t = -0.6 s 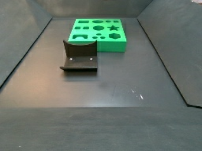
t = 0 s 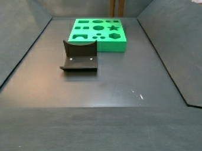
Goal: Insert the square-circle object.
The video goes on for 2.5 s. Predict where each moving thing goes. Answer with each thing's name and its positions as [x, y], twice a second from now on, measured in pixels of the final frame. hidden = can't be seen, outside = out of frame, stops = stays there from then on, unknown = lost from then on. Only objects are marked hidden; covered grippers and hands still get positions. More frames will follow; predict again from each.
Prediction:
brown square-circle peg: [117, 4] [113, 6] [115, 6] [117, 6] [115, 7] [112, 8]

